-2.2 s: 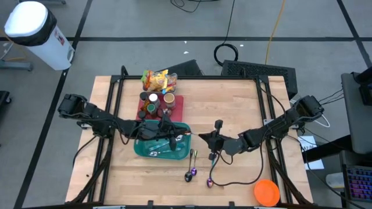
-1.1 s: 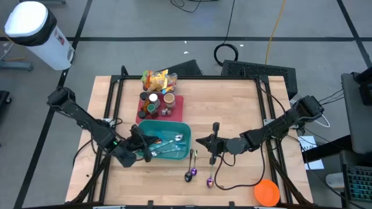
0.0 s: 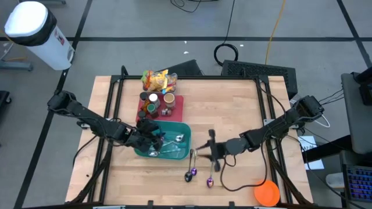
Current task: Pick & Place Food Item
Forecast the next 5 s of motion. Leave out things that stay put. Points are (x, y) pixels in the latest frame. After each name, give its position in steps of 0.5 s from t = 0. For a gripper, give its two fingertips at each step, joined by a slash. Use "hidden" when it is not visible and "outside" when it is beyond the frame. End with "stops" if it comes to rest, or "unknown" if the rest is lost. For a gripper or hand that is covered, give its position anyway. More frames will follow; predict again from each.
pink iridescent spoon: (211, 174) (210, 172) (210, 171) (210, 167) (209, 149) (204, 131) (203, 130) (203, 130) (195, 128) (179, 137) (166, 141)
robot's left gripper: (161, 127)/(166, 133) (162, 127)/(168, 135) (163, 127)/(169, 134) (163, 127)/(170, 134) (167, 127)/(173, 135) (183, 130)/(186, 140) (189, 124)/(193, 134) (194, 124)/(198, 131) (191, 125)/(191, 126) (163, 133)/(163, 133) (157, 141)/(157, 141)
robot's right gripper: (196, 153)/(195, 148) (212, 179)/(208, 172) (210, 172)/(208, 167) (213, 164)/(212, 164) (207, 148)/(207, 148) (200, 126)/(200, 126) (200, 127)/(200, 127) (200, 127)/(200, 127) (200, 130)/(201, 129) (210, 147)/(212, 139) (209, 145)/(211, 137)

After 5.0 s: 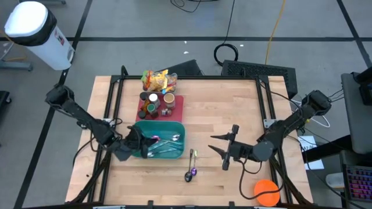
small purple spoon: (194, 164) (194, 164) (194, 164) (194, 164) (194, 164) (196, 167) (206, 181) (208, 184) (207, 184) (205, 178) (201, 168)
robot's left gripper: (157, 141)/(157, 141) (157, 133)/(159, 136) (154, 125)/(157, 130) stops
robot's right gripper: (209, 145)/(211, 137) (209, 145)/(211, 137) (201, 159)/(200, 151) (197, 167)/(194, 161) (196, 163)/(193, 157) (203, 162)/(201, 157) (211, 175)/(209, 171) (205, 167)/(204, 163) (208, 182)/(205, 178) (205, 170)/(204, 167) (206, 165)/(206, 165)

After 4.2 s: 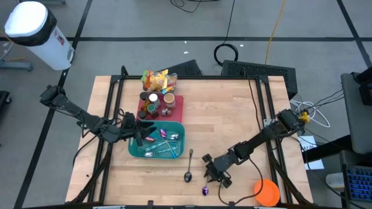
small purple spoon: (207, 184) (203, 174) (199, 165) (196, 156) (196, 152) (196, 148) (198, 154) (203, 157) (201, 156) (204, 150) (201, 151)
black spoon: (189, 167) (188, 164) (186, 161) stops
robot's left gripper: (155, 123)/(157, 128) (155, 124)/(157, 129) (155, 124)/(157, 129) (160, 128)/(162, 133) (180, 142)/(181, 153) (187, 138)/(189, 150) (187, 138)/(189, 150) (188, 140)/(189, 152) (188, 140)/(189, 152) (188, 142)/(189, 155) (191, 145)/(191, 157)
robot's right gripper: (208, 182)/(205, 177) (206, 165)/(206, 164) (205, 165)/(205, 165) (203, 151)/(203, 151) (201, 139)/(201, 139) (200, 142)/(200, 142) (200, 144)/(200, 144) (199, 160)/(197, 154) (200, 155)/(200, 154) (201, 149)/(201, 149) (197, 153)/(197, 153)

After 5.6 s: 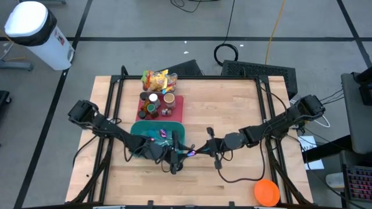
small purple spoon: (199, 152) (189, 148) (159, 142) (157, 139) (159, 141) (160, 140) stops
black spoon: (184, 159) (184, 159) (184, 159) (184, 159) (184, 159) (190, 158) (196, 157) (197, 143) (196, 129) (192, 135) (183, 138)
robot's left gripper: (194, 149)/(194, 154) (188, 145)/(188, 146) (158, 140)/(158, 140) (152, 136)/(153, 136) (155, 139)/(156, 143) (156, 137)/(157, 146) (156, 135)/(157, 144) (170, 133)/(171, 143) (183, 127)/(187, 137) (184, 127)/(188, 137) (185, 133)/(187, 144)
robot's right gripper: (196, 152)/(196, 152) (196, 150)/(196, 148) (198, 154)/(197, 146) (191, 155)/(190, 148) (186, 159)/(184, 152) (195, 155)/(194, 154) (200, 158)/(200, 158) (199, 134)/(199, 134) (198, 129)/(198, 129) (197, 132)/(197, 132) (194, 139)/(194, 139)

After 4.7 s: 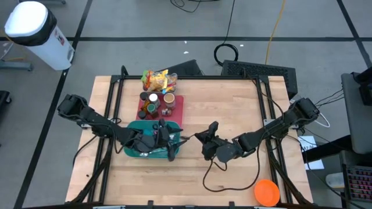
black spoon: (191, 137) (178, 138) (165, 139) (154, 141) (154, 148) (156, 152) (157, 154) (160, 156) stops
robot's left gripper: (184, 129)/(187, 139) (186, 137)/(187, 145) (177, 144)/(177, 144) (149, 143)/(149, 143) (152, 136)/(153, 140) (152, 128)/(152, 137) (152, 127)/(152, 135) (152, 127)/(152, 135) (139, 118)/(139, 126) (140, 121)/(139, 130) (148, 128)/(146, 137)
robot's right gripper: (196, 134)/(196, 134) (194, 140)/(194, 140) (195, 141)/(195, 140) (199, 148)/(199, 144) (194, 149)/(195, 143) (177, 148)/(177, 141) (176, 140)/(176, 139) (178, 138)/(178, 138) (198, 130)/(198, 130) (221, 138)/(221, 138) (228, 135)/(228, 135)

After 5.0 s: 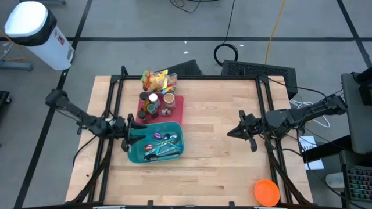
robot's left gripper: (148, 128)/(146, 137) (148, 122)/(146, 132) (146, 118)/(144, 127) stops
robot's right gripper: (228, 135)/(228, 135) (228, 135)/(228, 135) (231, 134)/(231, 134) (233, 134)/(233, 134) (233, 129)/(233, 129) (238, 133)/(238, 133) (237, 133)/(237, 132) (238, 133)/(238, 132) (236, 134)/(236, 133) (236, 134)/(236, 134) (234, 132)/(234, 132)

